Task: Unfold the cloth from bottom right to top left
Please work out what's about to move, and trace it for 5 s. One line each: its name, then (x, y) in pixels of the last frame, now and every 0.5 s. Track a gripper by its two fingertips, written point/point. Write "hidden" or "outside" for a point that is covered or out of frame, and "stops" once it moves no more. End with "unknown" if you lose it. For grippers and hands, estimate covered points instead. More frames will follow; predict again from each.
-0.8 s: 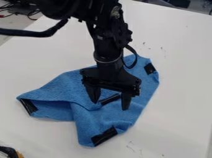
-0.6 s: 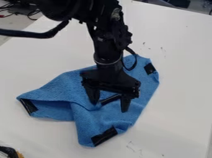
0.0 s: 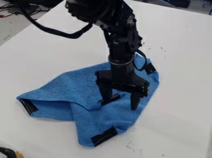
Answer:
blue cloth with black tape: (96, 98) (96, 98) (96, 98) (97, 98) (98, 98) (98, 97) (96, 94) (92, 89) (89, 79) stops
black robot gripper: (107, 103)/(133, 110) (105, 101)/(131, 108) (106, 96)/(129, 102) (113, 97)/(122, 99) (116, 97)/(121, 98) (111, 74)/(116, 74) (101, 54)/(106, 55) (84, 41)/(88, 42) (82, 34)/(86, 34) (78, 29)/(86, 31) (74, 27)/(86, 34)

